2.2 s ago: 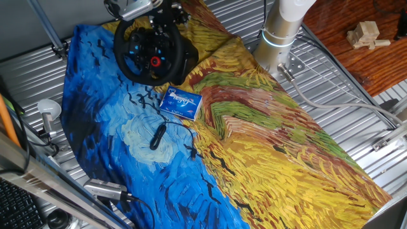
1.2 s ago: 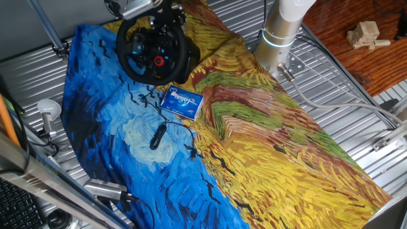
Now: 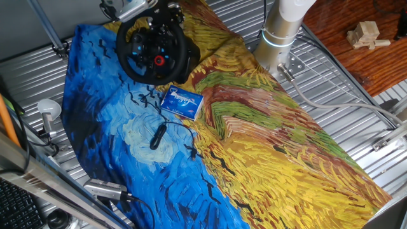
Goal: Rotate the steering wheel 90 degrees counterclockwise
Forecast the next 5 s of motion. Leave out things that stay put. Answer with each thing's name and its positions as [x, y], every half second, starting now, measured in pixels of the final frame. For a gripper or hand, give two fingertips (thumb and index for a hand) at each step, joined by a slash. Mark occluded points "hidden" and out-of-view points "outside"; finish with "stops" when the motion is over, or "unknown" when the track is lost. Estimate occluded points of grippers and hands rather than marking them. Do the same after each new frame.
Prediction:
gripper: [180, 29]/[172, 33] [178, 26]/[171, 31] [178, 25]/[171, 30] [176, 22]/[170, 28] [175, 19]/[169, 26] [174, 18]/[169, 25] [173, 16]/[168, 22] [173, 15]/[168, 22] [171, 14]/[167, 21] [170, 13]/[166, 20] [167, 11]/[163, 19]

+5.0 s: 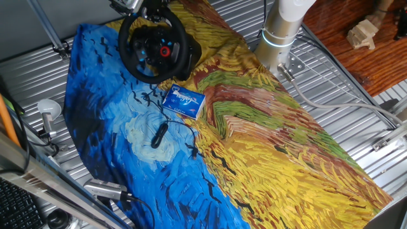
stack of wooden blocks: [362, 34] [362, 34] [362, 34] [363, 34] [363, 34] [363, 34] [364, 34] [365, 34] [365, 34] [362, 32] [352, 25]
human hand on the left: outside outside outside outside outside [354, 29]/[351, 42] [355, 28]/[352, 42] [356, 27]/[353, 43] [357, 26]/[354, 43] [355, 24]/[352, 41] [345, 18]/[342, 34]
human hand on the right: [369, 22]/[375, 29] [373, 26]/[373, 44] [371, 23]/[376, 36] [363, 18]/[372, 22] [366, 20]/[374, 26] [369, 21]/[375, 29] [370, 21]/[377, 30] [371, 20]/[378, 29] [371, 19]/[378, 28] [369, 17]/[376, 26] [366, 9]/[367, 21]
gripper: [167, 11]/[163, 19] [165, 10]/[162, 18] [164, 9]/[161, 17] [163, 9]/[160, 17] [162, 9]/[160, 16] [161, 8]/[158, 16] [159, 8]/[157, 15] [158, 8]/[156, 15] [156, 8]/[155, 15] stops

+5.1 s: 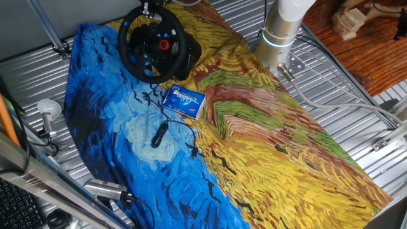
human hand on the left: [343, 17]/[340, 32] [343, 18]/[340, 34] [344, 16]/[338, 31] [342, 17]/[334, 29] [341, 17]/[331, 27] outside outside outside outside outside outside

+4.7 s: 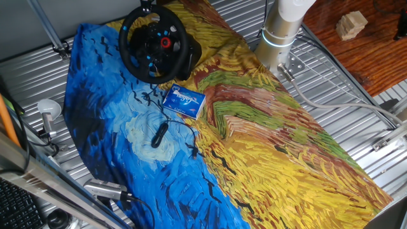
gripper: [148, 3]/[147, 12] [148, 3]/[146, 12] [149, 0]/[147, 9] [151, 1]/[146, 10] [151, 4]/[146, 13] [151, 4]/[146, 14] [151, 4]/[146, 14] [152, 5]/[146, 14] [152, 7]/[145, 16] [153, 7]/[146, 15] [154, 12]/[146, 20]

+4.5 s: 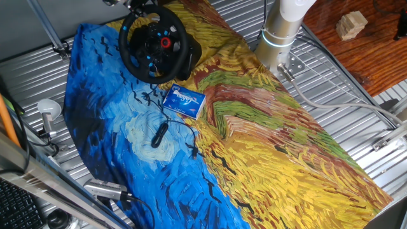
gripper: [153, 7]/[146, 15] [154, 12]/[146, 20] stops

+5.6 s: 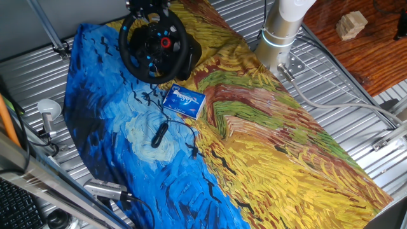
gripper: [169, 17]/[154, 23] [178, 27]/[162, 32] [182, 30]/[167, 36] [186, 31]/[171, 37] [188, 33]/[174, 39] [191, 34]/[176, 40] [190, 36]/[180, 40] [187, 36]/[181, 38] [185, 33]/[179, 36] [185, 31]/[179, 35] [182, 27]/[177, 31]

